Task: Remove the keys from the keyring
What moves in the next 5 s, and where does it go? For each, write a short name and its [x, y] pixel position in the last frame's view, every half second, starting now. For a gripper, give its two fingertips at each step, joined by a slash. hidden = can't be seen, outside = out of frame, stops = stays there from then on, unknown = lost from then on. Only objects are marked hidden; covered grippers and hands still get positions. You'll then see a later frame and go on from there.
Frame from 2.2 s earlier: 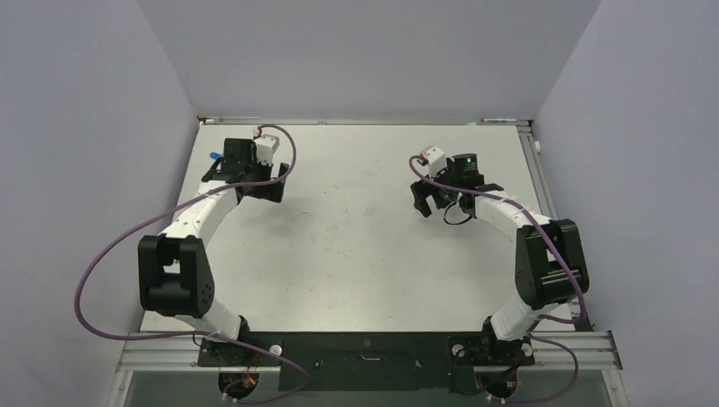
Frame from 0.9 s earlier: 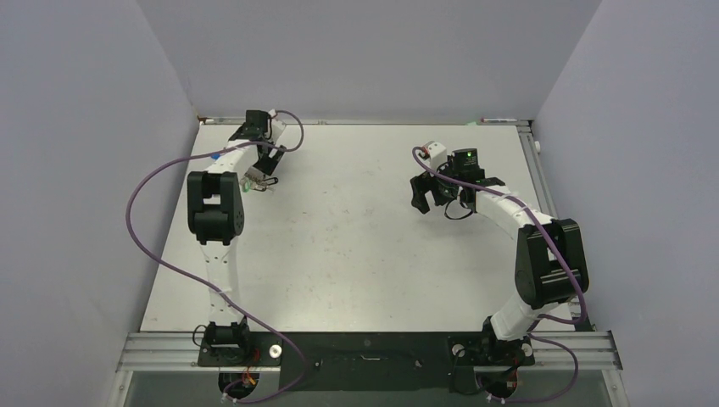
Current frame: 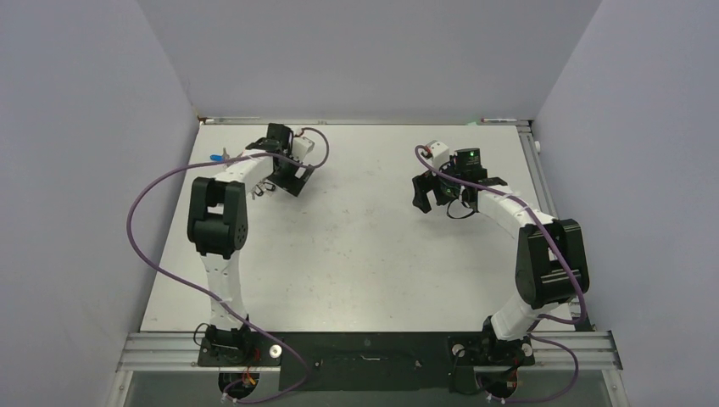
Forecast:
metal keyring with red handle and tagged keys: [252, 170] [253, 173] [256, 176] [303, 203] [346, 226] [354, 230] [354, 230] [355, 230] [352, 237] [355, 239] [357, 241]
robot's left gripper: [272, 179]/[296, 194] [234, 148]/[262, 159] [237, 157]/[263, 171] [290, 185]/[312, 204] [330, 201]/[346, 222] [358, 175]/[356, 202] [364, 191]/[357, 213] [360, 207]/[356, 220] [345, 221]/[345, 226] [343, 230]/[344, 232] [346, 222]/[347, 224]
robot's right gripper: [414, 203]/[436, 188] [414, 203]/[436, 188] [417, 202]/[439, 188] [418, 203]/[439, 190] [414, 207]/[434, 196] [421, 198]/[440, 192] [423, 197]/[442, 194] [422, 198]/[440, 194] [404, 203]/[421, 200] [384, 216]/[399, 217] [371, 219]/[380, 223]

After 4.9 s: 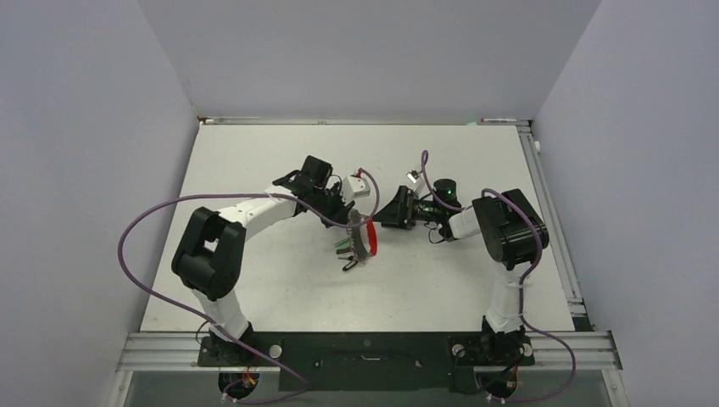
metal keyring with red handle and tagged keys: [357, 241] [355, 243] [355, 240] [358, 231] [368, 218] [378, 209] [372, 195] [362, 198] [358, 201] [359, 200] [364, 200]
robot's left gripper: [347, 221]/[347, 223] [350, 223]/[351, 225] [343, 218]/[344, 221] [342, 215]/[346, 225] [312, 184]/[327, 204] [306, 182]/[323, 196] [291, 171]/[309, 184] [331, 195]/[341, 217] [336, 201]/[338, 205] stops
robot's right gripper: [372, 219]/[381, 223] [363, 226]/[369, 227] [365, 235]/[367, 237] [364, 232]/[365, 232] [376, 216]/[378, 215] [387, 210]/[388, 207] [380, 188]/[381, 185] [368, 197]/[369, 193] [365, 200]/[365, 196] [364, 200]/[365, 196] [373, 195]/[374, 192]

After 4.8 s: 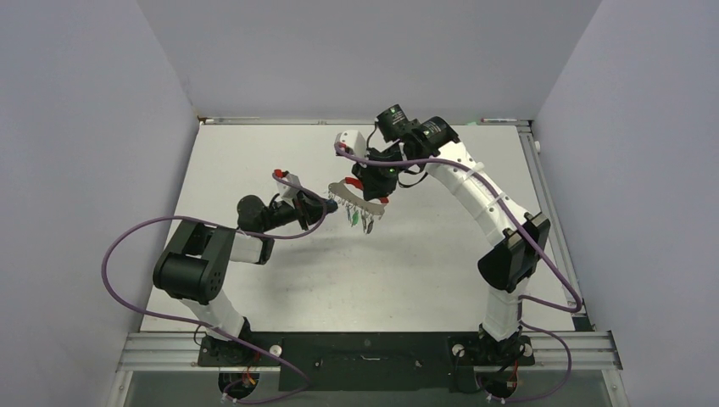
metal keyring with red handle and tagged keys: [359, 199] [368, 210] [368, 234] [368, 246] [362, 253] [361, 250] [362, 241] [354, 239] [362, 253] stops
robot's left gripper: [337, 203]/[338, 205] [334, 203]/[334, 205] [333, 219]/[334, 220] [332, 227]/[333, 229] [330, 228]/[330, 230] [334, 222]/[334, 224] [350, 205]/[350, 207] [359, 208]/[359, 209] stops
robot's right gripper: [366, 198]/[367, 194] [377, 209]/[378, 206] [376, 233]/[377, 231] [376, 247]/[377, 245] [378, 260]/[383, 254] [390, 229]/[396, 219] [396, 214]/[402, 201] [395, 212]/[397, 193] [389, 211]/[388, 190] [388, 207]/[386, 185] [373, 222]/[368, 201]

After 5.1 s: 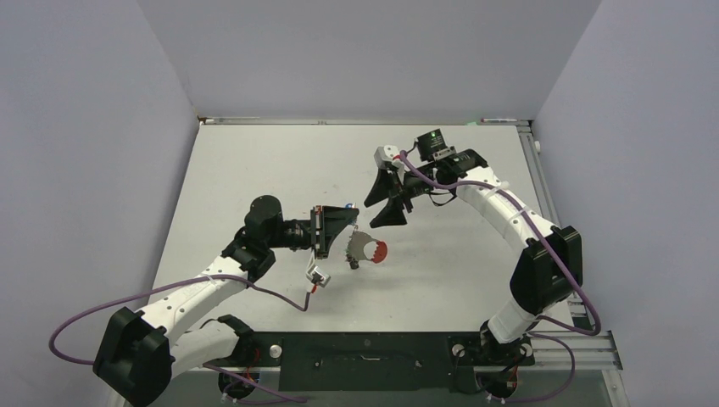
metal keyring with red handle and tagged keys: [364, 248] [357, 255] [354, 251] [349, 251] [350, 252] [348, 244] [342, 246] [342, 249] [344, 255] [343, 269] [343, 269]
robot's left gripper: [359, 212]/[358, 213] [357, 213]/[356, 214] [356, 212]/[355, 213] [354, 211]/[354, 213] [353, 212]/[353, 213] [351, 211]/[350, 212] [347, 211]/[347, 212] [344, 216]/[344, 217] [344, 220]/[344, 221] [343, 231]/[343, 231] [343, 235]/[343, 235]
robot's right gripper: [369, 225]/[364, 205] [359, 234]/[353, 221] [354, 234]/[352, 230] [356, 238]/[352, 231] [359, 245]/[353, 238] [386, 218]/[380, 211] [400, 196]/[410, 189] [406, 177]/[421, 147] [357, 244]/[356, 212] [351, 247]/[347, 225] [343, 255]/[338, 236]

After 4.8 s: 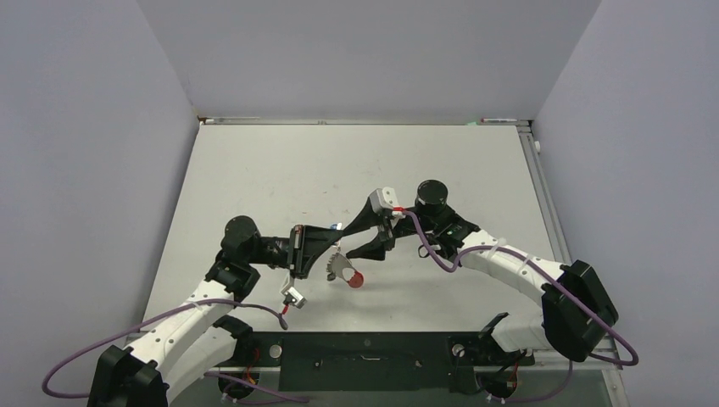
robot's right gripper: [345, 254]/[341, 234] [341, 256]/[336, 238] [341, 264]/[335, 247] [339, 266]/[335, 255] [336, 262]/[333, 252] [335, 255]/[334, 252] [336, 249]/[335, 246] [336, 246]/[335, 244] [338, 253]/[337, 250] [337, 253]/[337, 251] [337, 254]/[335, 238]

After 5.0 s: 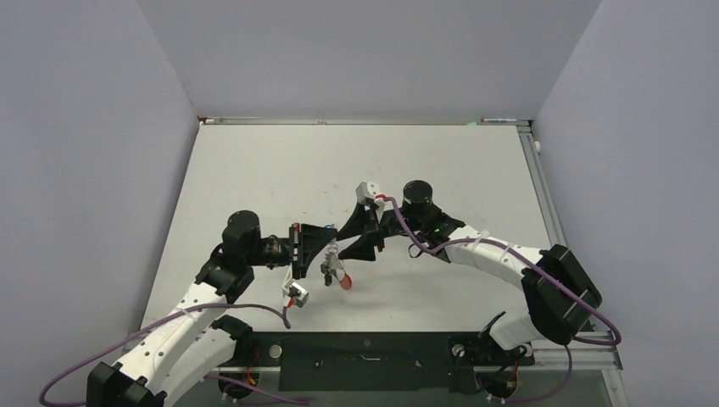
metal keyring with red handle and tagged keys: [335, 266] [334, 251] [346, 231] [342, 239] [349, 227] [352, 216] [349, 221] [344, 228] [346, 228] stops
robot's left gripper: [337, 232]/[337, 234] [334, 221]/[333, 223] [335, 207]/[335, 209] [328, 208]/[328, 211] [337, 204]/[337, 207] [344, 196]/[346, 198] [342, 206]/[343, 207] [337, 209]/[339, 210] [341, 213]/[342, 213] [344, 207]/[345, 208] [345, 206]/[347, 207]
robot's right gripper: [338, 254]/[336, 237] [360, 221]/[364, 196] [386, 193]/[398, 172] [389, 205]/[399, 187] [371, 198]/[377, 178] [374, 184]/[378, 169] [370, 192]/[372, 179] [351, 211]/[352, 197] [349, 209]/[349, 193] [349, 211]/[348, 195] [345, 204]/[345, 198]

